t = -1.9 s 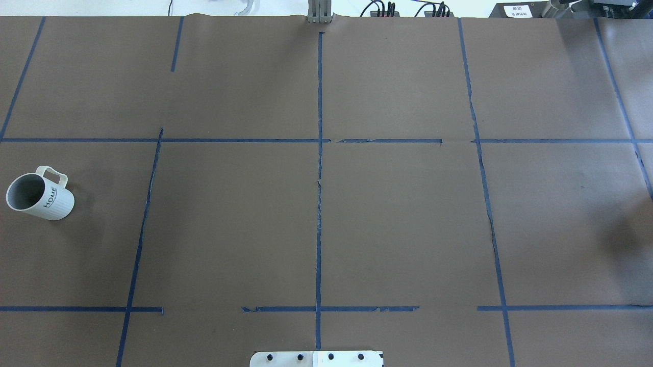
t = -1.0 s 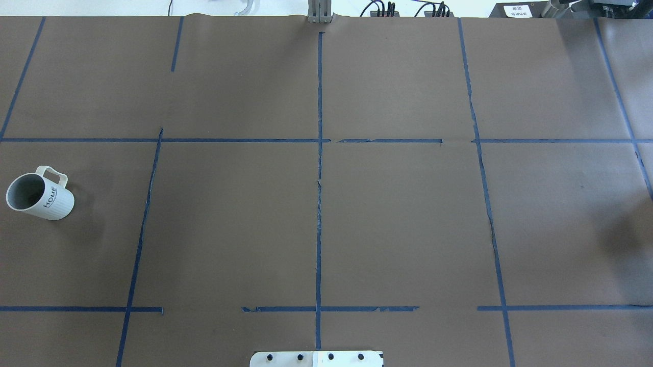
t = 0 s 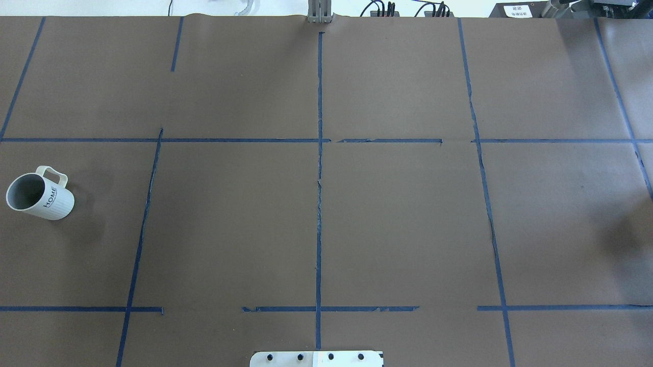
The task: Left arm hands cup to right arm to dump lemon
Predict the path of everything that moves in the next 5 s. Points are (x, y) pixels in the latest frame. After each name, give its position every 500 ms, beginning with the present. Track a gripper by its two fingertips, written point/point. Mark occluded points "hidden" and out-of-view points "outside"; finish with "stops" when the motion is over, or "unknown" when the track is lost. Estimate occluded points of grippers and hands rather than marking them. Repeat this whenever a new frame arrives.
white mug: (41, 196) (41, 196) (41, 196) (41, 196) (41, 196) (42, 196) (67, 181) (119, 150) (190, 137) (252, 149) (285, 142)
yellow-green lemon: hidden hidden hidden hidden hidden hidden hidden hidden (217, 142) (252, 152) (285, 145)
robot's left gripper: outside outside outside outside/(25, 174) outside/(29, 188) (12, 198)/(31, 200) (29, 192)/(31, 192) (76, 157)/(78, 157) (171, 141)/(173, 140) (232, 159)/(235, 158) (276, 146)/(278, 146)
robot's right gripper: outside outside outside outside outside outside outside (575, 138)/(606, 121) (480, 127)/(514, 113) (427, 129)/(463, 112) (402, 135)/(441, 119)

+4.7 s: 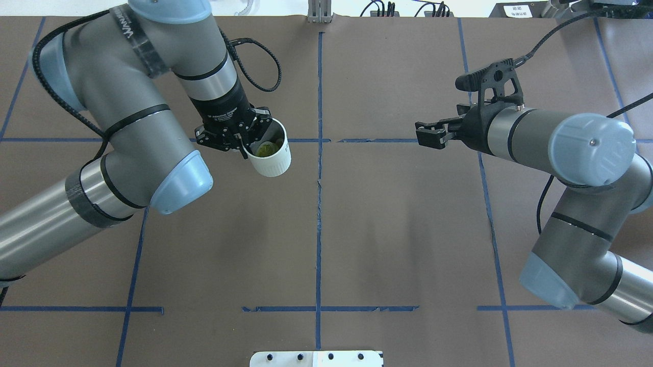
white mug: (267, 148) (297, 139) (327, 129) (339, 132) (352, 147) (361, 156) (364, 158) (365, 160) (368, 160) (416, 140) (482, 113)
yellow-green lemon: (267, 151) (297, 141) (326, 132) (339, 133) (351, 149) (360, 159) (364, 162) (367, 164) (370, 164) (419, 148) (484, 125)
robot's left gripper: (248, 155)/(250, 155) (289, 143)/(291, 142) (311, 135)/(313, 134) (322, 140)/(323, 139) (333, 155)/(335, 155) (341, 166)/(343, 165) (345, 169)/(347, 168) (347, 173)/(351, 171) (334, 171)/(371, 156) (304, 136)/(352, 113) (288, 128)/(336, 104)
robot's right gripper: (416, 128)/(453, 112) (391, 141)/(431, 124) (359, 158)/(401, 140) (349, 168)/(391, 150) (345, 174)/(386, 155) (344, 176)/(385, 158) (344, 178)/(385, 159) (345, 177)/(382, 160) (347, 176)/(383, 160) (376, 170)/(413, 154) (452, 128)/(491, 123)

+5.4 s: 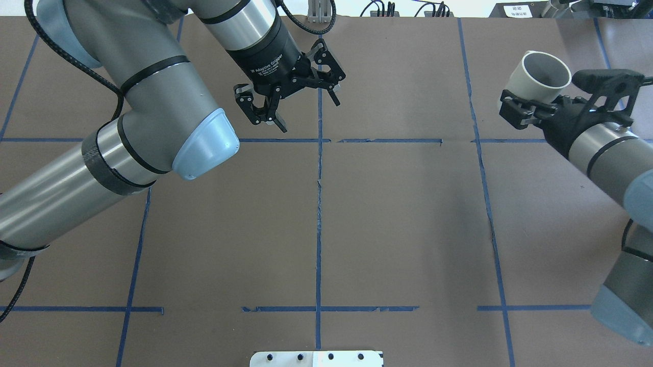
white mug: (536, 82) (611, 87) hidden hidden hidden hidden hidden hidden hidden hidden hidden
robot's right gripper: (504, 96)/(542, 95) (585, 93)/(619, 98) outside outside outside outside outside outside outside outside outside/(627, 93)

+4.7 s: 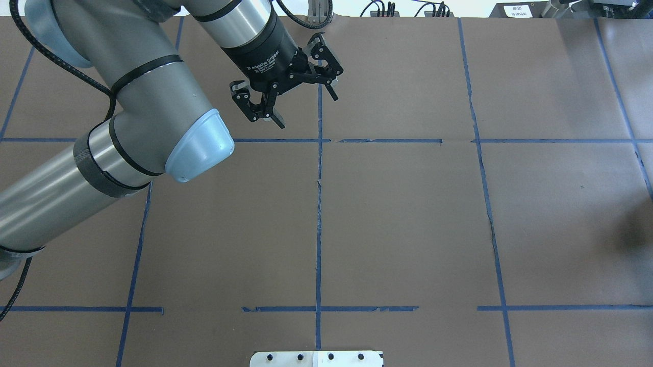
white mug: hidden (589, 69) (532, 59) (453, 68) (404, 92) (373, 113) (356, 117) (353, 118) (352, 118) (352, 116) (346, 105)
robot's left gripper: (285, 124)/(333, 98) (283, 123)/(330, 98) (280, 123)/(327, 99) (281, 121)/(327, 96) (285, 117)/(332, 93) (304, 115)/(350, 93) (316, 130)/(358, 111) (317, 131)/(355, 115) (320, 132)/(352, 118) (333, 127)/(339, 125) (329, 117)/(332, 116)
robot's right gripper: outside (617, 50)/(597, 89) (521, 45)/(528, 78) (422, 66)/(450, 86) (372, 108)/(409, 112) (347, 127)/(385, 125) (336, 127)/(375, 122) (334, 127)/(373, 120) (333, 127)/(372, 120) (331, 130)/(371, 118) (331, 134)/(374, 120)

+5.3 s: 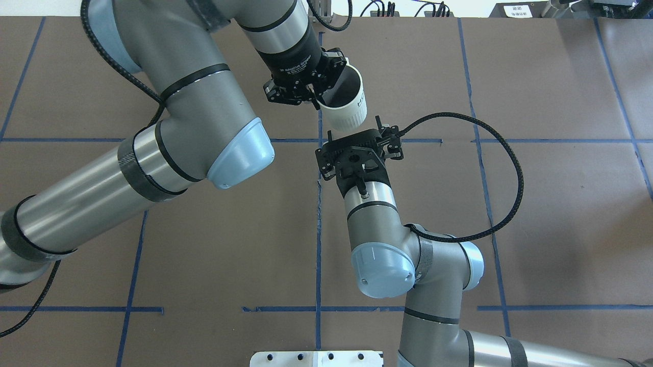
white mug: (342, 97) (285, 73) (198, 109) (108, 158) (60, 189) (48, 189) stops
robot's left gripper: (318, 105)/(321, 104) (263, 83)/(266, 81) (177, 113)/(179, 112) (81, 162)/(83, 162) (30, 203)/(32, 202) (20, 196)/(22, 195) (13, 192)/(27, 187) outside/(4, 155) outside outside outside
robot's right gripper: (331, 133)/(374, 120) (332, 133)/(375, 119) (365, 112)/(407, 98) (439, 84)/(481, 73) (502, 76)/(543, 65) (534, 82)/(574, 72) (555, 85)/(595, 76) outside outside outside outside

